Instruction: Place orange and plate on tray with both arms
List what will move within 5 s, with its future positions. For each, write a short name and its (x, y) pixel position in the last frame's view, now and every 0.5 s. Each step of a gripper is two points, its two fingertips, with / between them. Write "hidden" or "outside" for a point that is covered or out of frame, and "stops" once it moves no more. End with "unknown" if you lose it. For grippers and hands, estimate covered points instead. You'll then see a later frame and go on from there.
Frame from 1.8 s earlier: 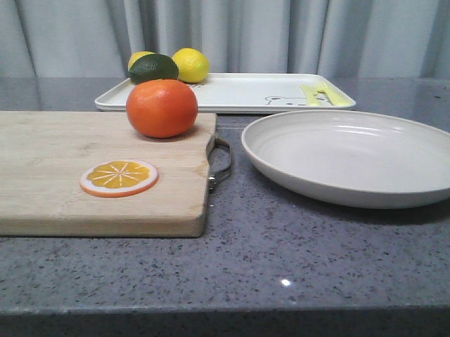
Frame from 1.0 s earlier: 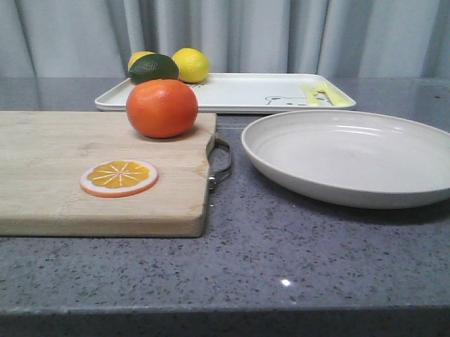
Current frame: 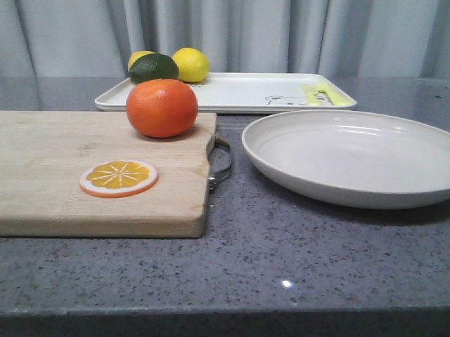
robot's left gripper: outside outside outside outside outside outside outside (68, 26)/(117, 4) (137, 65)/(184, 47) (140, 95)/(187, 81) (143, 103)/(184, 90)

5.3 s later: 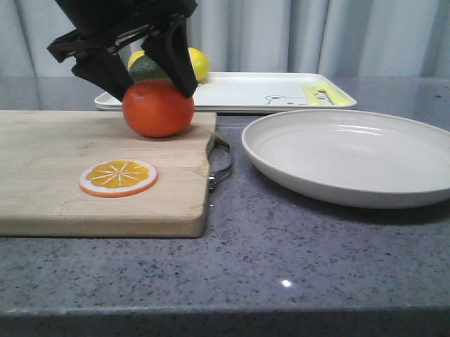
whole orange: (158, 107) (174, 93) (289, 39) (311, 79) (334, 119) (342, 135) stops
robot's left gripper: (144, 102)/(183, 91) (149, 85)/(187, 72) (269, 37)/(319, 16) (329, 111)/(383, 101) (325, 123)/(378, 117) (309, 105)/(372, 95) (323, 43)/(377, 27) outside outside outside outside

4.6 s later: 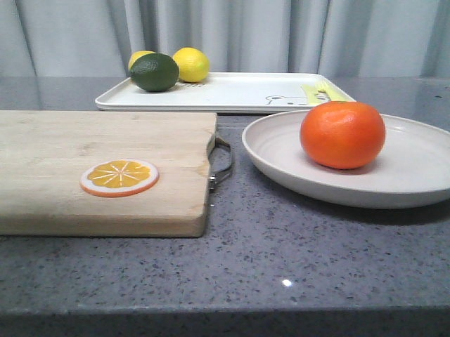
whole orange: (342, 135) (342, 135) (342, 135) (342, 135) (342, 135) (343, 135) (340, 127) (312, 80) (279, 23) (252, 28) (242, 48)
round white plate: (361, 158) (361, 158) (361, 158) (361, 158) (361, 158) (361, 158) (360, 151) (330, 101) (290, 42) (258, 42) (247, 58)
robot's right gripper: outside outside outside outside (442, 126)/outside (444, 144)/outside (443, 141)/(447, 142) (414, 81)/(417, 82) (365, 29)/(368, 30) (319, 35)/(322, 35) (304, 61)/(306, 62)

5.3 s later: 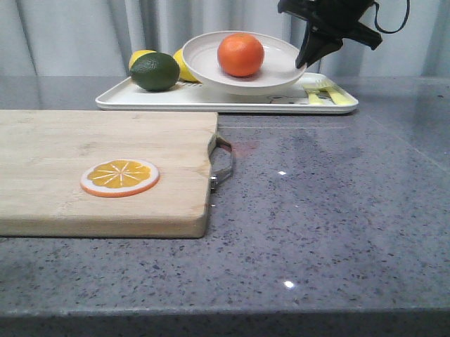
whole orange: (240, 55) (250, 81) (240, 80) stops
round white plate: (244, 62) (242, 75) (240, 86) stops
robot's right gripper: (301, 62)/(303, 63) (299, 76)/(301, 77) (294, 70)/(303, 74) (319, 24)/(319, 24) outside outside outside outside outside outside outside

